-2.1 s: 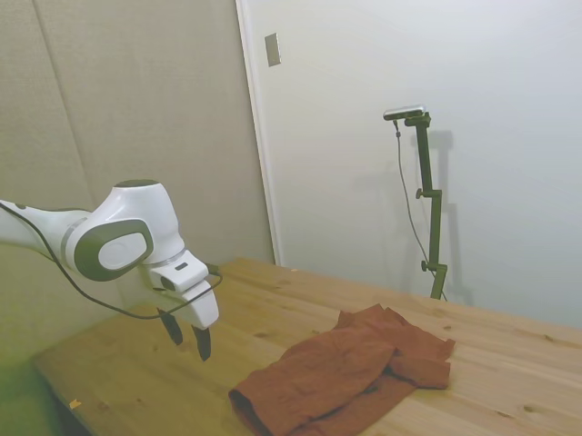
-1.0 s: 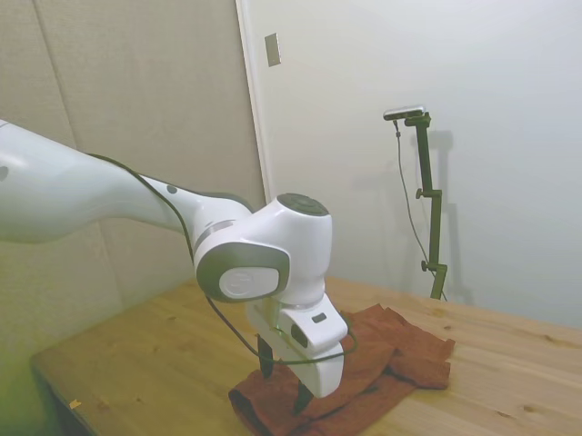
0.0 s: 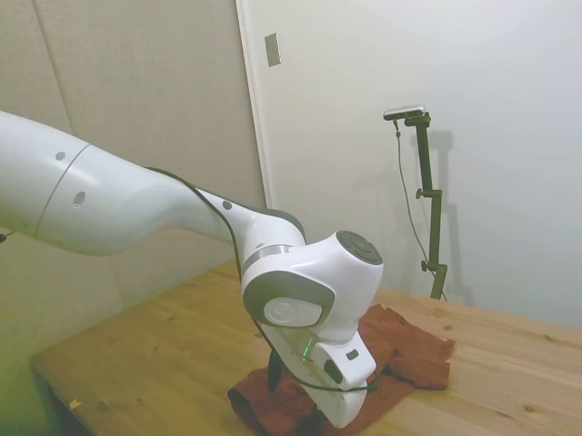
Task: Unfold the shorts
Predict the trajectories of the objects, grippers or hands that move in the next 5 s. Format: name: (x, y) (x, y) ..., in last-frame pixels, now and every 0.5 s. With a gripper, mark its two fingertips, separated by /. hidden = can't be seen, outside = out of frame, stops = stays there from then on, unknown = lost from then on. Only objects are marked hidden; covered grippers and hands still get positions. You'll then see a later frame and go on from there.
rust-brown shorts: (339, 374) (338, 374) (338, 373) (336, 373) (335, 373) (331, 371) (325, 368) (320, 367) (316, 366) stops
gripper: (303, 432)/(275, 393) (298, 426)/(276, 398) (293, 421)/(282, 407) (286, 415)/(286, 415) (282, 376)/(282, 376) (256, 334)/(256, 334) (233, 320)/(233, 320) (225, 311)/(225, 311) (219, 309)/(217, 309) (281, 317)/(267, 309) (337, 352)/(319, 330)

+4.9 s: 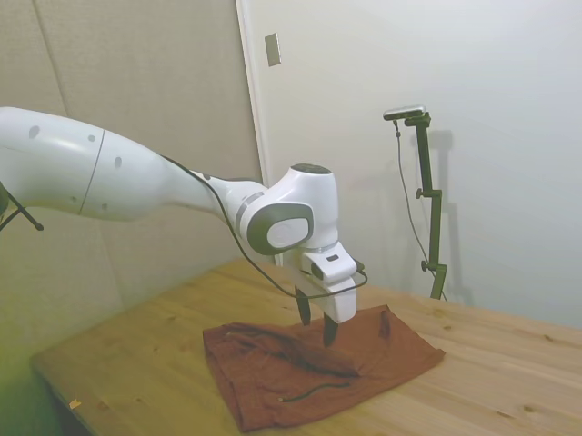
gripper: (331, 345)/(313, 326) (350, 372)/(336, 346) (350, 382)/(336, 355) (345, 377)/(335, 358) (340, 369)/(337, 364) (329, 323)/(329, 323) (319, 288)/(319, 288) (301, 275)/(301, 275) (284, 274)/(284, 274) (282, 268)/(281, 267) (290, 274)/(280, 269)

